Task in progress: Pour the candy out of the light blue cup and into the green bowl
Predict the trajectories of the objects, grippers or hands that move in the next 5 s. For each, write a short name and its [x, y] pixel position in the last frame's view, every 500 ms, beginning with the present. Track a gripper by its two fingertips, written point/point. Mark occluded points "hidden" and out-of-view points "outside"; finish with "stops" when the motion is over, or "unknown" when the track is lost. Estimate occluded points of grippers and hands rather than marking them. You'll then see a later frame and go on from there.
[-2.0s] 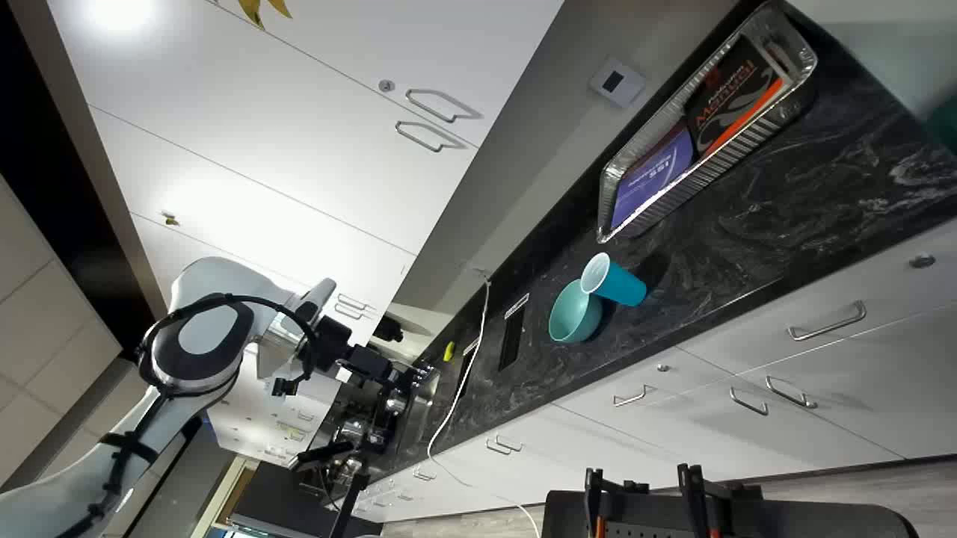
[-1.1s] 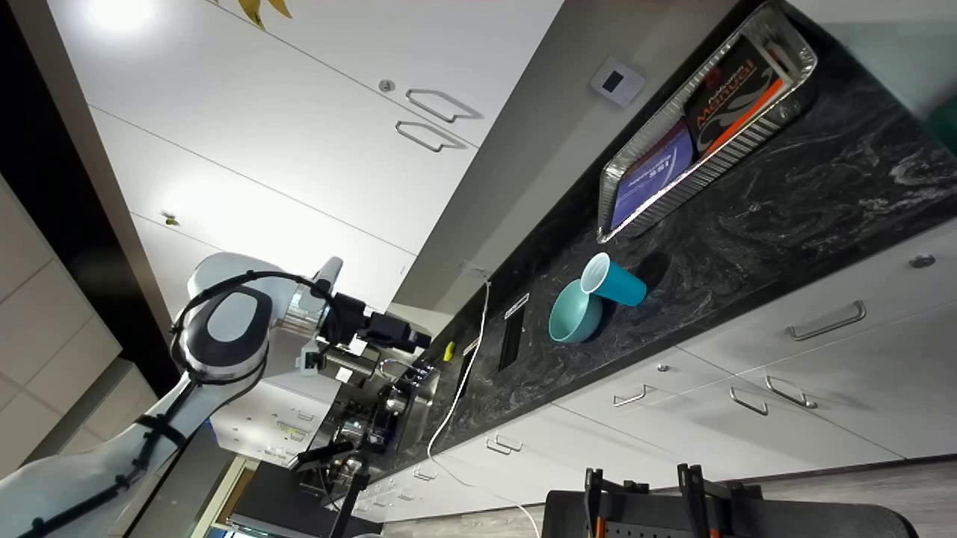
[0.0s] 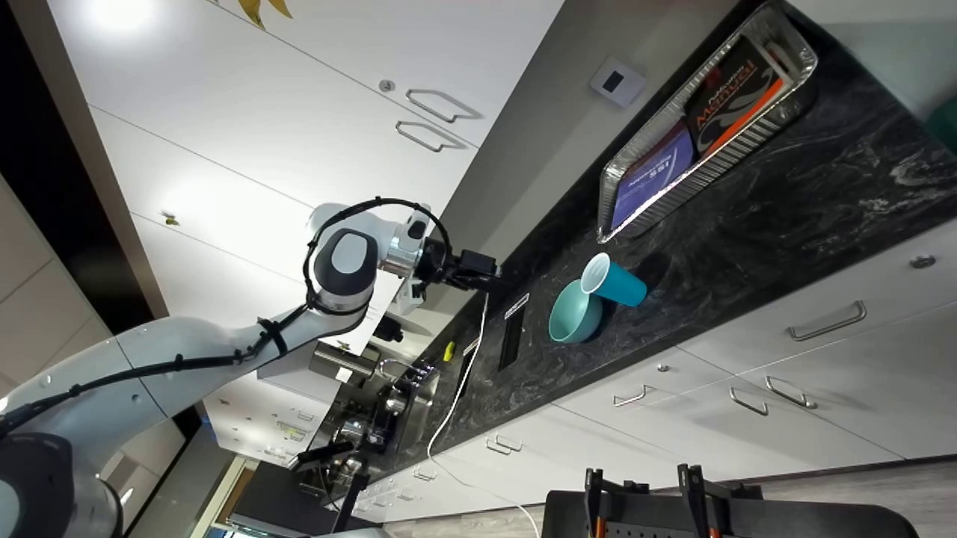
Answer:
light blue cup: [613, 281] [613, 281] [613, 281] [613, 281] [613, 281] [613, 281] [613, 281] [616, 279] [610, 275] [577, 273] [557, 273]
gripper: [512, 277]/[494, 288] [532, 274]/[514, 285] [566, 274]/[546, 284] [584, 264]/[563, 274] [602, 261]/[580, 271] [619, 264]/[595, 272] [630, 271]/[608, 275] [629, 272]/[621, 274] [620, 269]/[618, 270] [576, 266]/[575, 266] [546, 263]/[545, 264]

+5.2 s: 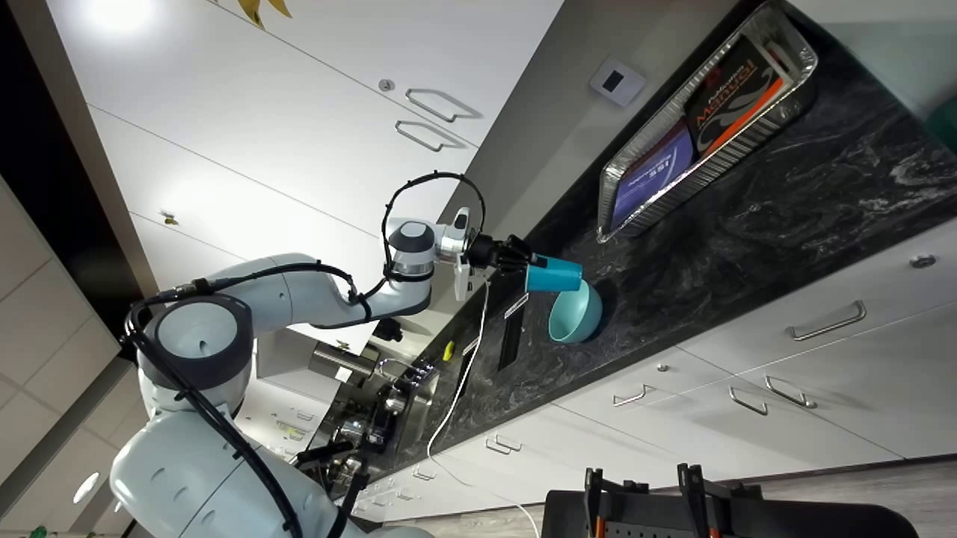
light blue cup: [553, 273] [560, 276] [566, 278] [572, 281] [571, 281] [565, 276] [565, 274] stops
gripper: [546, 264]/[545, 265] [555, 267]/[555, 268] [561, 268]/[561, 269] [561, 273]/[561, 274] [559, 278]/[559, 278] [549, 275]/[550, 275] [549, 273]/[550, 273] [551, 275]/[552, 275] [548, 277]/[549, 277] stops

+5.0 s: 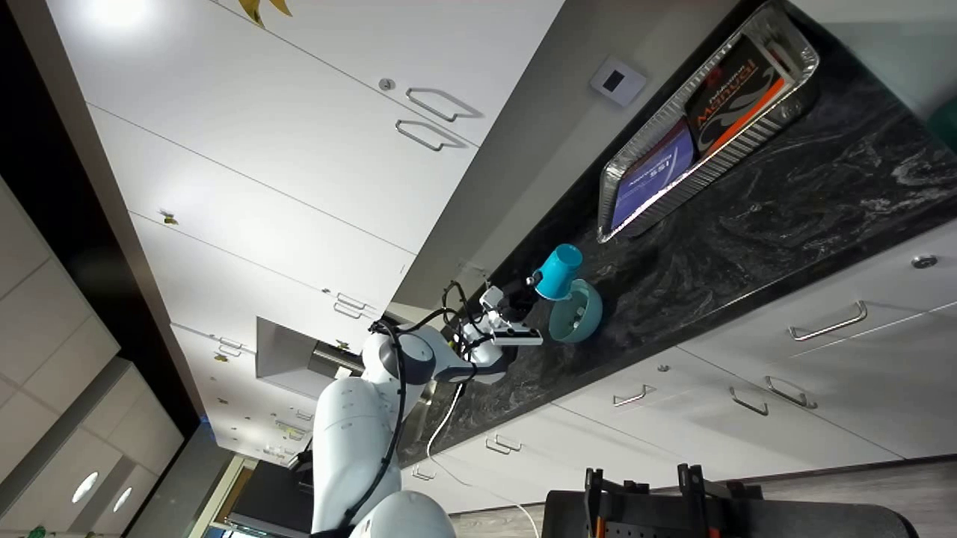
light blue cup: [558, 272] [556, 270] [555, 269] [559, 270] [567, 268] [571, 266] [574, 265] [583, 267] [593, 276] [595, 284] [596, 288]
gripper: [541, 275]/[542, 275] [538, 273]/[539, 273] [537, 272]/[539, 272] [538, 271]/[539, 271] [554, 269]/[556, 269] [555, 262]/[556, 262] [560, 262]/[561, 262] [572, 263]/[572, 263] [584, 277]/[584, 277] [589, 290]/[588, 290] [590, 293]/[589, 292]

